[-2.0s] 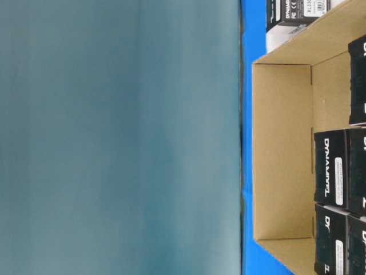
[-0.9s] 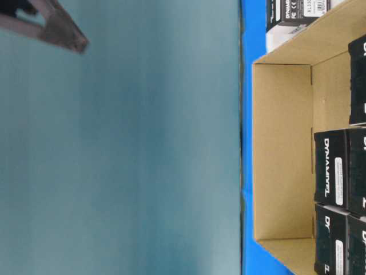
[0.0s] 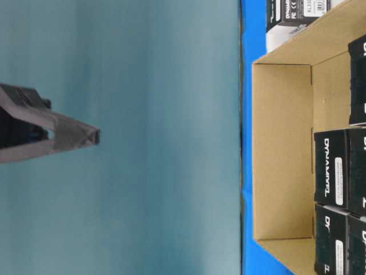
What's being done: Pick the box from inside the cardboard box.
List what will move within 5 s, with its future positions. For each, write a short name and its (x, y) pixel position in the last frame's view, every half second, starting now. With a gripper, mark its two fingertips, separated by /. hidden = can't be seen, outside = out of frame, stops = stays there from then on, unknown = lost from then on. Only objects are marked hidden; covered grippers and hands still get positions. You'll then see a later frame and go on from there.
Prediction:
small black Dynamixel box: (349, 168) (349, 168) (349, 168) (349, 168) (349, 168) (349, 168) (349, 168) (344, 168) (334, 166) (324, 161) (319, 159)
black robot gripper: (98, 136)/(96, 136) (130, 165)/(133, 164) (151, 163)/(166, 162) (218, 172)/(216, 169) (292, 173)/(280, 162) (324, 178)/(305, 168) (342, 179)/(319, 169) (335, 177)/(314, 165) (320, 173)/(303, 160) (307, 169)/(293, 159) (301, 166)/(288, 158)

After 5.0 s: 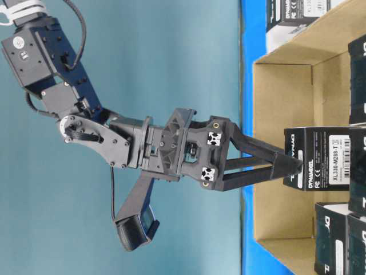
black robot gripper: (301, 166)/(288, 158) (237, 174)/(236, 164) (100, 154)/(96, 152) (100, 149)/(97, 147) (139, 145)/(136, 144) (231, 150)/(226, 149) (283, 156)/(276, 153) (308, 158)/(293, 154) (331, 158)/(306, 153) (333, 168)/(311, 160) (328, 164)/(307, 157)

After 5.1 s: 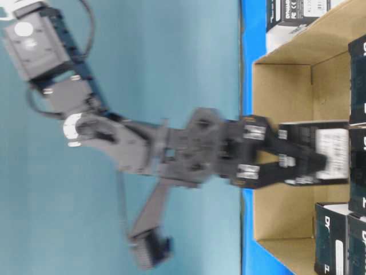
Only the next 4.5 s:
small black Dynamixel box: (314, 152) (164, 130) (72, 80) (50, 42) hidden hidden hidden hidden hidden hidden
black robot gripper: (327, 162)/(307, 155) (165, 140)/(163, 134) (71, 88)/(76, 86) (49, 48)/(54, 49) outside outside outside outside outside outside

